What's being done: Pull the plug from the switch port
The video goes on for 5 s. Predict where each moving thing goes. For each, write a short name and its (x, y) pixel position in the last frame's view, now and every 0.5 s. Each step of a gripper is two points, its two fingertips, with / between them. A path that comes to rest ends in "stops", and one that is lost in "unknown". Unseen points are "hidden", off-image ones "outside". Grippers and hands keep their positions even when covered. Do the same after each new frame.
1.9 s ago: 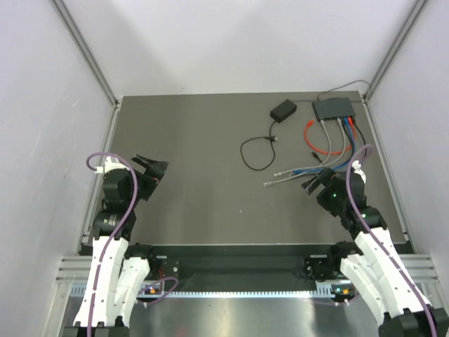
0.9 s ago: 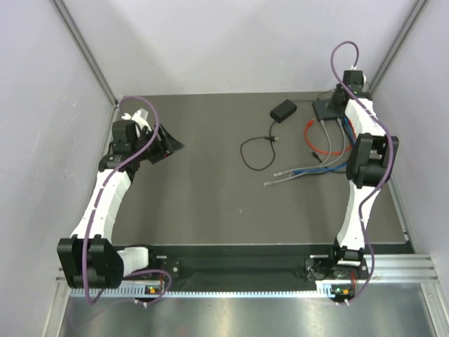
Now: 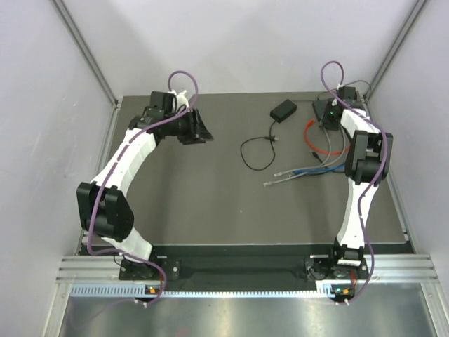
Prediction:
black network switch: (334, 109) (333, 121) (335, 154) (335, 158) (335, 158) (324, 151) (313, 146) stops
grey ethernet cable: (316, 166) (301, 180) (292, 213) stops
grey ethernet cable: (322, 166) (319, 177) (315, 213) (314, 218) (314, 218) (314, 213) (310, 211) stops
red ethernet cable: (331, 152) (327, 163) (324, 200) (323, 204) (323, 204) (319, 199) (313, 195) stops
blue ethernet cable: (340, 164) (335, 177) (328, 219) (328, 224) (328, 224) (330, 217) (327, 212) stops
black ethernet cable: (351, 167) (347, 183) (341, 221) (341, 225) (341, 225) (341, 219) (338, 215) stops
black ethernet cable: (337, 165) (332, 179) (325, 220) (325, 225) (325, 225) (327, 218) (324, 214) stops
robot's left gripper: (205, 141)/(212, 138) (221, 130)/(229, 128) (249, 134)/(256, 132) (254, 144)/(261, 144) (250, 151)/(258, 151) (253, 156)/(261, 157) (281, 149)/(288, 150) (294, 142)/(301, 141) (301, 143)/(307, 141) (295, 149)/(301, 147) (293, 149)/(300, 147)
robot's right gripper: (320, 127)/(325, 128) (321, 138)/(321, 138) (316, 166)/(325, 170) (333, 151)/(342, 159) (339, 159)/(354, 173) (327, 150)/(345, 159) (311, 152)/(330, 157) (301, 163)/(308, 167) (302, 168)/(307, 172) (303, 163)/(306, 167) (302, 161)/(304, 165)

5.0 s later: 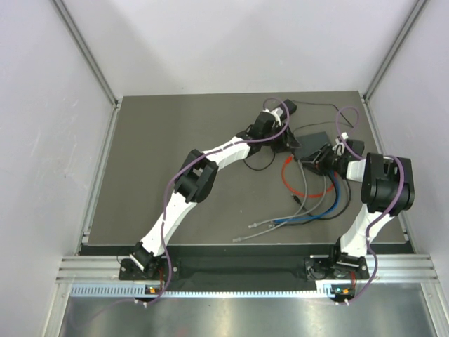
grey ethernet cable: (293, 215) (293, 215) (292, 214) (292, 214) (292, 217) (293, 220) (293, 220) (292, 220) (290, 219) (285, 217) (283, 220)
grey ethernet cable: (309, 211) (309, 210) (308, 209) (307, 209) (308, 211) (309, 213) (309, 213) (309, 213) (307, 213) (302, 213) (300, 216)
red ethernet cable: (311, 194) (310, 194) (310, 194) (309, 195) (309, 198) (309, 199) (309, 199) (309, 199) (307, 199) (303, 199) (302, 201)
blue ethernet cable: (326, 212) (326, 211) (325, 211) (324, 211) (324, 213) (325, 215) (326, 215) (325, 215) (323, 215) (318, 216) (316, 219)
black ethernet cable: (337, 214) (337, 214) (336, 214) (336, 214) (337, 217) (338, 218) (338, 218) (338, 218) (337, 219) (332, 222) (331, 225)
black ethernet cable: (323, 214) (322, 214) (321, 213) (320, 213) (320, 215) (322, 217) (322, 217) (322, 217) (320, 217) (314, 218) (312, 221)
robot's left gripper: (293, 149)/(299, 147) (290, 155)/(297, 152) (291, 155)/(298, 153) (291, 156)/(299, 154) (287, 161)/(294, 160) (297, 147)/(305, 146) (301, 151)/(308, 149) stops
robot's right gripper: (302, 160)/(304, 164) (301, 159)/(303, 162) (301, 159)/(302, 160) (301, 159)/(303, 161) (300, 167)/(302, 169) (298, 167)/(302, 171) (298, 164)/(301, 168) (298, 164)/(300, 167) (298, 164)/(298, 164) (295, 164)/(295, 165) (295, 168)/(295, 168)

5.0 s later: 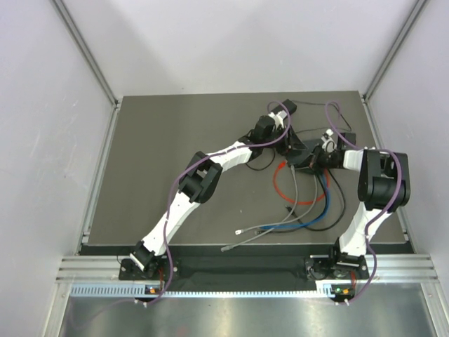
grey ethernet cable: (283, 220) (283, 220) (283, 220) (281, 219) (280, 218) (279, 223) (277, 226) (274, 215) (262, 191) (258, 185) (246, 179)
grey ethernet cable: (300, 216) (300, 216) (300, 216) (297, 215) (297, 214) (299, 215) (301, 215) (298, 213) (290, 206) stops
blue ethernet cable: (316, 219) (316, 219) (316, 219) (313, 218) (313, 218) (315, 218) (316, 217) (314, 216) (308, 209) stops
black ethernet cable: (312, 221) (312, 221) (312, 221) (309, 221) (309, 220) (311, 220) (313, 219) (310, 218) (304, 211) (303, 210) (301, 209)
robot's left gripper: (300, 152)/(306, 149) (300, 153)/(306, 150) (300, 153)/(306, 150) (299, 152)/(305, 149) (299, 151)/(305, 148) (300, 152)/(306, 149) (301, 152)/(307, 148) (287, 147)/(297, 142) (223, 115)/(240, 111) (240, 159)/(253, 159) (249, 157)/(249, 157)
robot's right gripper: (295, 169)/(295, 169) (295, 172)/(297, 175) (291, 166)/(293, 169) (290, 166)/(291, 167) (290, 166)/(291, 167) (292, 167)/(293, 168) (295, 177)/(296, 178) (296, 157)/(297, 158) (255, 124)/(256, 124) (244, 119)/(244, 120) (245, 121)/(249, 125)

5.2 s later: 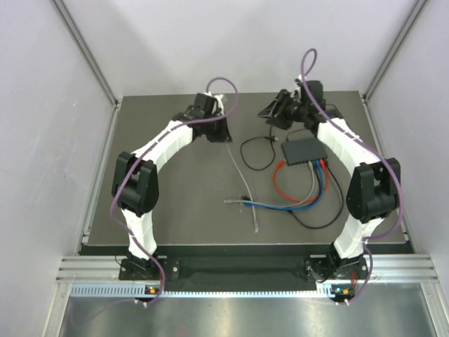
black network switch: (304, 150) (304, 150) (304, 150) (304, 150) (304, 150) (299, 151) (289, 152) (289, 152) (288, 152) (287, 150) (287, 147)
grey ethernet cable: (241, 176) (200, 171) (185, 173) (184, 169) stops
grey ethernet cable: (288, 206) (293, 211) (295, 212) (295, 212) (295, 212) (284, 212) (264, 211) (263, 210) (262, 210) (261, 209) (266, 209)
red ethernet cable: (301, 199) (301, 199) (301, 199) (301, 199) (301, 199) (291, 199) (274, 199) (274, 199) (274, 199) (272, 198) (276, 196)
blue ethernet cable: (303, 208) (309, 212) (310, 214) (310, 214) (310, 214) (298, 215) (276, 215) (276, 215) (275, 214) (274, 213) (278, 211)
black ethernet cable: (330, 223) (330, 223) (330, 223) (330, 223) (330, 223) (321, 224) (306, 226) (306, 226) (305, 225) (304, 224) (309, 218)
black ethernet cable: (300, 209) (304, 212) (306, 215) (306, 215) (306, 215) (293, 215) (271, 215) (271, 215) (270, 214) (269, 213) (274, 211)
robot's left gripper: (230, 141)/(230, 141) (190, 140)/(191, 140) (188, 141)/(193, 141) (214, 136)/(223, 134) (283, 144)/(289, 143) (294, 140)/(300, 138) (295, 145)/(301, 143) (292, 151)/(297, 149) stops
robot's right gripper: (260, 115)/(267, 121) (279, 146)/(288, 151) (298, 147)/(307, 152) (326, 154)/(334, 162) (328, 158)/(332, 162) (321, 165)/(323, 166) (311, 166)/(313, 169) (308, 166)/(310, 170) (304, 164)/(306, 167) (304, 164)/(304, 165) (306, 162)/(306, 162)

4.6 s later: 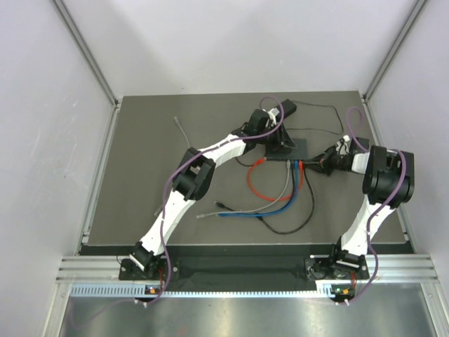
black ethernet cable: (305, 223) (309, 217) (307, 219) (304, 220) (305, 219) (312, 212) (326, 197) (342, 171) (345, 156) (336, 166) (327, 183)
robot's left gripper: (291, 151)/(296, 148) (294, 150)/(299, 147) (295, 151)/(300, 147) (296, 150)/(300, 146) (297, 149)/(301, 145) (291, 150)/(297, 146) (253, 139)/(263, 137) (246, 144)/(256, 143) (245, 153)/(254, 151) (242, 151)/(251, 148) (243, 155)/(251, 152)
robot's right gripper: (304, 164)/(304, 164) (306, 162)/(306, 162) (301, 167)/(301, 167) (303, 165)/(304, 165) (306, 168)/(306, 168) (321, 156)/(322, 156) (326, 139)/(327, 140) (354, 136)/(355, 136) (375, 98)/(376, 98) (374, 141)/(375, 142) (373, 171)/(380, 179)

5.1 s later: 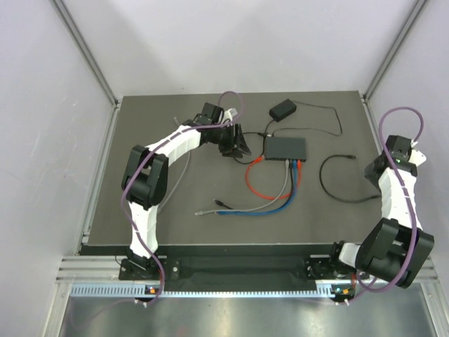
red ethernet cable: (271, 197) (271, 197) (271, 197) (271, 197) (271, 197) (271, 197) (270, 197) (269, 198) (268, 201) (272, 198) (276, 187)
robot's left gripper: (243, 156)/(251, 153) (247, 158)/(255, 155) (268, 145)/(275, 142) (280, 145)/(288, 143) (280, 146)/(287, 143) (280, 146)/(287, 143) (280, 146)/(287, 143) (281, 146)/(288, 142) (276, 147)/(284, 144) (259, 141)/(269, 136) (276, 144)/(287, 145)
robot's right gripper: (371, 179)/(385, 192) (333, 147)/(348, 154) (297, 159)/(301, 161) (300, 159)/(304, 162) (298, 161)/(301, 163) (300, 161)/(301, 163) (299, 161)/(300, 163) (298, 168)/(299, 169) (304, 167)/(305, 167) (302, 148)/(303, 149) (295, 130)/(296, 131)

